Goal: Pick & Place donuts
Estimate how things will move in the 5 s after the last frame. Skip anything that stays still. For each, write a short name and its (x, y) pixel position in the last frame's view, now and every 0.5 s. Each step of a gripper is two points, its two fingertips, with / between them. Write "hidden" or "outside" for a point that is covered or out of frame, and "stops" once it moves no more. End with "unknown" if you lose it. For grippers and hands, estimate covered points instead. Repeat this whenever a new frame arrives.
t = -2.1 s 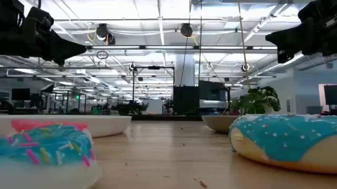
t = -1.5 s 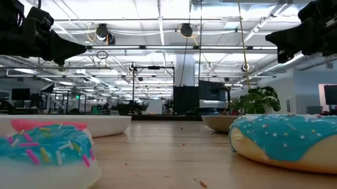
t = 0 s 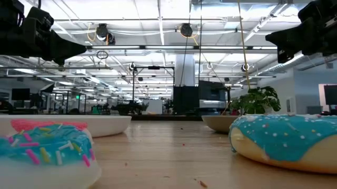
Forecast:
robot's left gripper: (87, 50)/(87, 49) (87, 50)/(87, 49) (87, 50)/(87, 49) (87, 50)/(87, 49) (87, 50)/(87, 49) (87, 50)/(87, 49) (87, 50)/(87, 49) (87, 50)/(87, 49) (87, 50)/(87, 49) (87, 41)/(87, 40) (87, 45)/(87, 43)

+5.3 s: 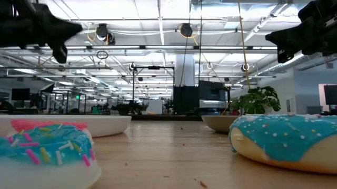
robot's left gripper: (83, 29)/(82, 27) outside outside (20, 15)/outside outside outside outside outside outside outside (50, 49)/(14, 40)

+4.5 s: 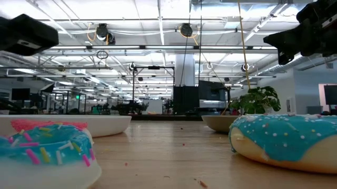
white-frosted mini donut: hidden (29, 33) (95, 68) (92, 113) (95, 117) (94, 120) stops
robot's left gripper: outside (50, 49)/(14, 40) (101, 77)/(89, 76) (99, 119)/(82, 124) (100, 122)/(86, 128) (107, 122)/(84, 134) (111, 88)/(86, 91) (69, 46)/(37, 42) (34, 36)/(33, 36) (40, 9)/(39, 8) outside

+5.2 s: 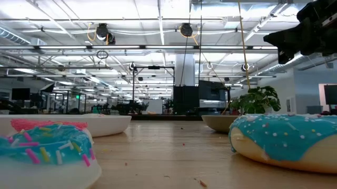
robot's left gripper: outside outside outside outside outside outside outside outside outside outside (45, 32)/(36, 26)
robot's right gripper: (268, 39)/(268, 39) (268, 40)/(268, 40) (271, 41)/(271, 41) (271, 39)/(271, 39) (271, 38)/(271, 38) (271, 38)/(271, 38) (271, 38)/(271, 38) (271, 38)/(271, 38) (271, 37)/(271, 37) (271, 30)/(271, 30) (271, 30)/(271, 30)

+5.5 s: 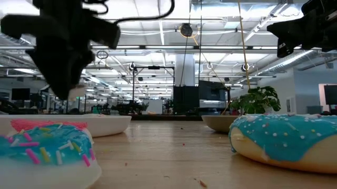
chocolate-frosted mini donut: (67, 91) (57, 101) (46, 111) (42, 119) (39, 123) stops
robot's left gripper: (70, 101)/(61, 102) (49, 122)/(39, 124) (45, 123)/(34, 125) (38, 129)/(25, 132) (47, 119)/(25, 123) (95, 32)/(93, 7) outside (137, 28)/(136, 26) (105, 75)/(85, 68) (122, 76)/(52, 58) (92, 121)/outside

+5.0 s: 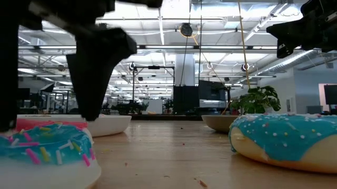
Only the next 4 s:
pink-frosted mini donut: (50, 140) (50, 140) (55, 140) (56, 139) (55, 139) (55, 129) (64, 83) (73, 37) (80, 1)
robot's left gripper: (92, 121)/outside (99, 141)/outside (96, 144)/(23, 160) (89, 146)/(47, 155) (85, 146)/(33, 156) (89, 145)/(4, 161) (78, 157)/(11, 176) (102, 95)/(76, 86) (88, 5)/outside

